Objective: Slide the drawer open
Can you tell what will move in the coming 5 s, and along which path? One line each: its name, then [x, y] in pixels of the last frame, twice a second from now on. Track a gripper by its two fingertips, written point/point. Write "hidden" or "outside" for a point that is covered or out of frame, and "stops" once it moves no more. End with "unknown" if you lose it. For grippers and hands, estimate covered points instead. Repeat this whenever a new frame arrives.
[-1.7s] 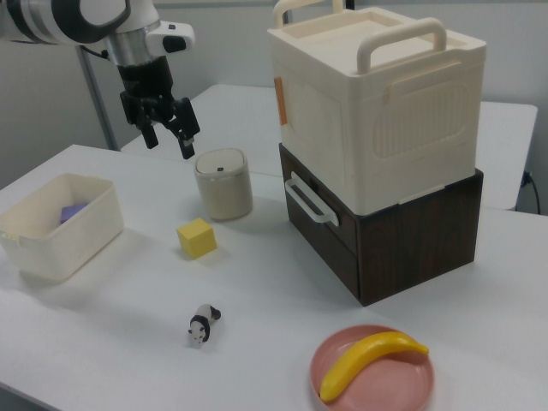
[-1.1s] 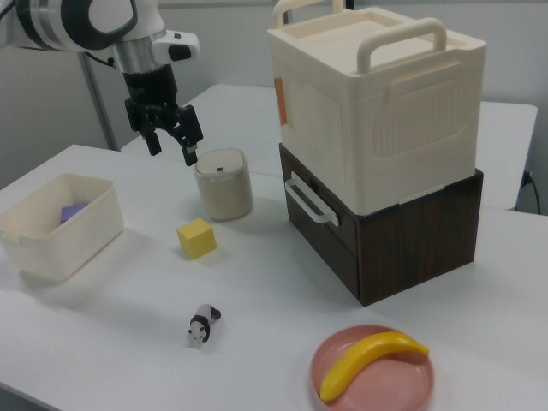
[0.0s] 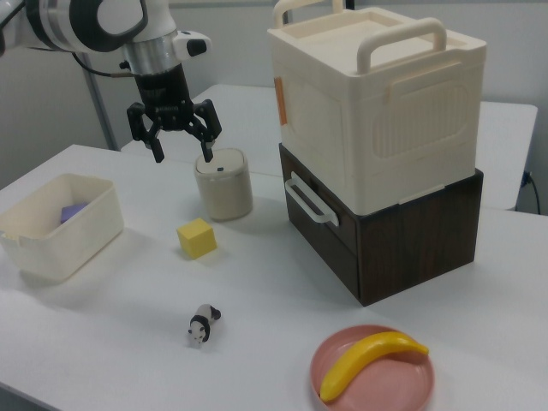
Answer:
gripper: [210, 160]/[164, 161] [239, 158]/[197, 163] [260, 169]/[219, 181] [273, 175]/[233, 190] [284, 185]/[245, 200] [294, 185]/[255, 201] [299, 191]/[261, 207] [301, 189]/[263, 206] [302, 191]/[264, 208] [303, 192]/[266, 209] [305, 194]/[268, 211]

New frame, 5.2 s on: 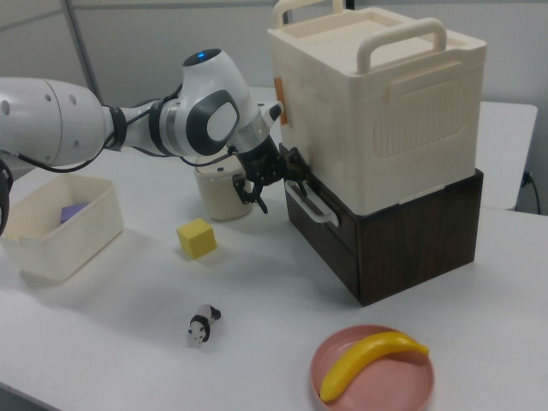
gripper: [305, 194]/[269, 211] [306, 195]/[274, 210] [306, 196]/[277, 209] [306, 194]/[277, 208] [305, 195]/[280, 206] [300, 196]/[284, 203] [297, 197]/[289, 201] [297, 197]/[290, 201] [297, 197]/[290, 201] [294, 198]/[287, 201] [290, 199]/[283, 203]

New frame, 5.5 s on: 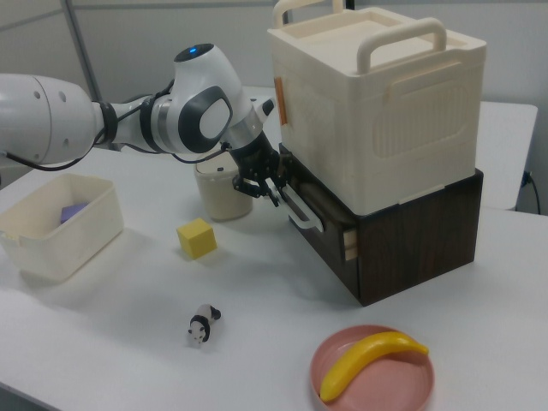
dark wooden drawer with white handle: [350, 193] [344, 194] [338, 196] [332, 198] [328, 199] [325, 200] [321, 201] stops
gripper: [286, 200]/[279, 204] [279, 201]/[273, 204] [273, 203]/[267, 206] [267, 205]/[261, 208] [263, 206]/[257, 208] [260, 207]/[254, 209] [255, 207]/[250, 210] [253, 209]/[248, 212] [254, 208]/[245, 212] [254, 204]/[239, 211] [237, 199]/[215, 206]

